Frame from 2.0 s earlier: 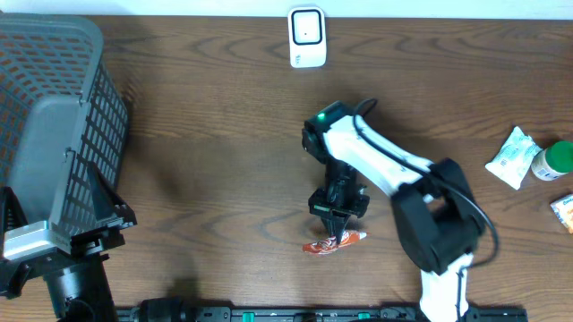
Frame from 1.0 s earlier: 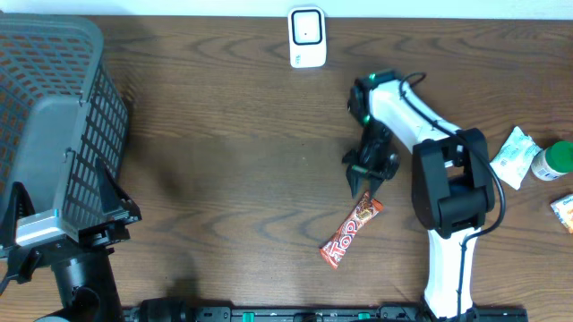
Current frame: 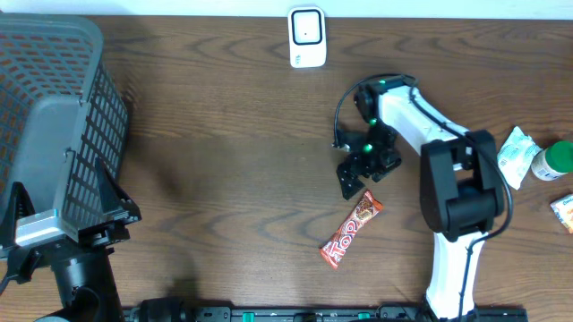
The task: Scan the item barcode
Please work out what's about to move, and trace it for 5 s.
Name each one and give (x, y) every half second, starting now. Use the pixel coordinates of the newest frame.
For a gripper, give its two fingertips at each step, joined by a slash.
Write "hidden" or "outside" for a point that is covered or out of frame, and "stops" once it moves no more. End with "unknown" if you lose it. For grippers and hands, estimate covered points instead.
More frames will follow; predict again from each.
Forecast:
red candy bar: (352, 229) (343, 247) (336, 260) (335, 261) (335, 261) (335, 261) (335, 261) (322, 259) (296, 248) (289, 240) (289, 240)
robot's right gripper: (347, 197)/(374, 180) (339, 219)/(354, 209) (344, 226)/(345, 226) (337, 222)/(348, 217) (321, 183)/(340, 178) (335, 194)/(335, 194) (353, 268)/(353, 268) (342, 276)/(342, 276) (302, 239)/(302, 239) (299, 248)/(299, 248) (285, 279)/(286, 279)

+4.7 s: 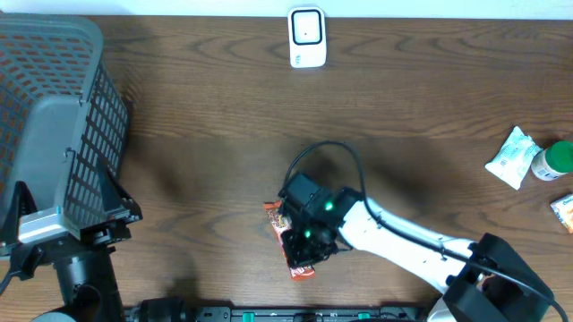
red candy bar: (289, 240) (289, 240) (291, 236) (295, 232) (296, 231) (294, 229) (298, 200) (300, 193) (300, 193) (297, 193) (294, 193)
robot's left gripper: (25, 181)/(98, 159) (25, 181)/(98, 159) (25, 181)/(98, 159) (21, 183)/(94, 159) (14, 187)/(87, 160) stops
robot's right gripper: (290, 266)/(290, 266) (285, 282)/(287, 281) (301, 265)/(301, 265) (314, 214)/(315, 213) (301, 250)/(301, 250) (292, 245)/(292, 245) (308, 196)/(308, 196) (293, 179)/(328, 172) (285, 175)/(323, 169) (298, 176)/(332, 167) (311, 183)/(325, 177)

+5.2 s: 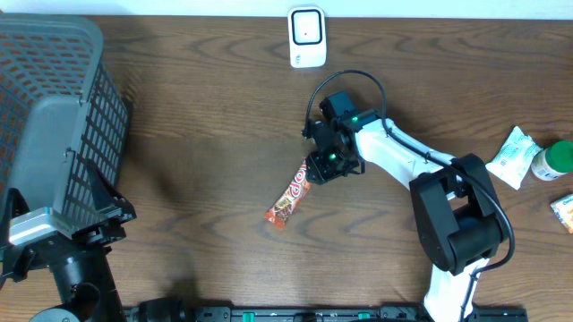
red candy bar: (293, 193) (293, 192) (293, 192) (305, 193) (365, 187) (391, 165) (378, 167) (369, 179) (393, 150) (360, 157) (328, 164)
robot's left gripper: (18, 188)/(88, 161) (19, 188)/(88, 161) (19, 188)/(89, 161) (19, 188)/(89, 161) (19, 188)/(89, 161) (25, 185)/(94, 160) (31, 180)/(102, 159) (31, 180)/(102, 159) (63, 166)/(136, 160) (76, 162)/(153, 165) (62, 180)/(142, 182)
robot's right gripper: (308, 178)/(320, 172) (295, 175)/(326, 160) (301, 170)/(315, 163) (311, 184)/(311, 183) (399, 167)/(399, 166) (419, 142)/(420, 142) (374, 152)/(374, 152) (370, 160)/(370, 160) (392, 132)/(393, 132) (358, 125)/(358, 125) (298, 169)/(297, 160)

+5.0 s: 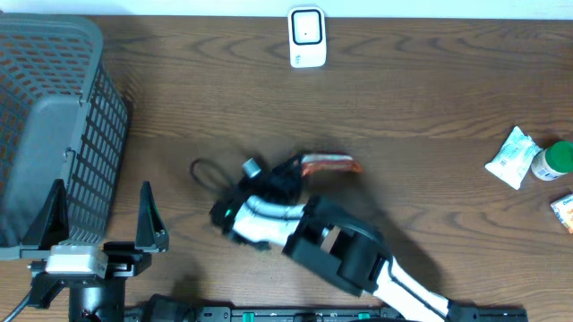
red candy bar: (328, 164) (318, 176) (318, 176) (319, 177) (321, 179) (318, 180) (318, 180) (318, 180) (314, 183) stops
robot's right gripper: (298, 169)/(297, 160) (259, 207)/(262, 201) (283, 189)/(283, 189) (295, 176)/(295, 176) (305, 188)/(305, 188) (295, 165)/(295, 165) (287, 191)/(287, 191) (290, 166)/(290, 166) (288, 190)/(288, 190) (297, 179)/(297, 179) (302, 187)/(302, 187)

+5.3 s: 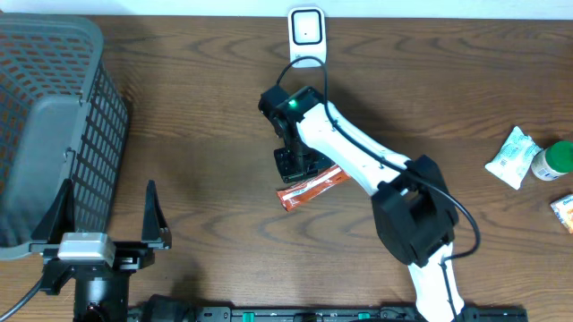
red candy bar: (313, 187) (312, 189) (310, 189) (310, 189) (310, 189) (310, 189) (313, 188) (314, 188) (313, 183) (310, 168) (306, 153)
robot's left gripper: (71, 179)/(147, 181) (71, 179)/(148, 180) (71, 179)/(148, 181) (71, 179)/(148, 180) (71, 179)/(148, 180) (84, 174)/(156, 176) stops
robot's right gripper: (300, 181)/(300, 181) (281, 200)/(281, 200) (264, 178)/(307, 169) (313, 166)/(346, 180) (303, 160)/(334, 180) (298, 156)/(323, 174) (294, 175)/(313, 187) (306, 176)/(324, 187) (317, 176)/(328, 183) (316, 175)/(316, 175) (319, 133)/(319, 133)

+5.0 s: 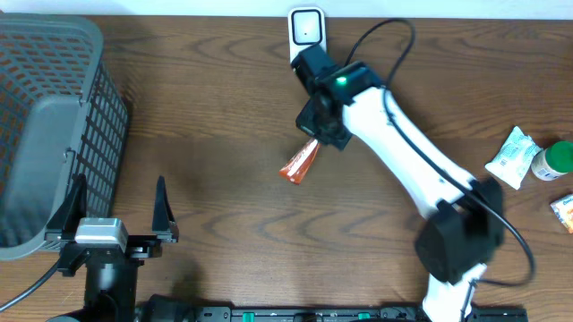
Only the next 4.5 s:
red candy bar: (306, 153) hidden hidden (340, 26) (320, 6) (319, 3) (314, 7) (301, 15) (288, 51) (269, 91)
robot's left gripper: (85, 175)/(157, 177) (85, 175)/(157, 177) (85, 175)/(157, 177) (87, 174)/(159, 177) (91, 176)/(161, 178) (91, 176)/(161, 179) (93, 177)/(163, 180) (95, 178)/(164, 181) (95, 178)/(164, 181) (104, 183)/(169, 188)
robot's right gripper: (319, 133)/(319, 133) (346, 104)/(346, 104) (356, 72)/(356, 72) outside outside outside (312, 27)/(312, 27) (293, 40)/(293, 40) (304, 56)/(304, 56) (336, 65)/(338, 65)

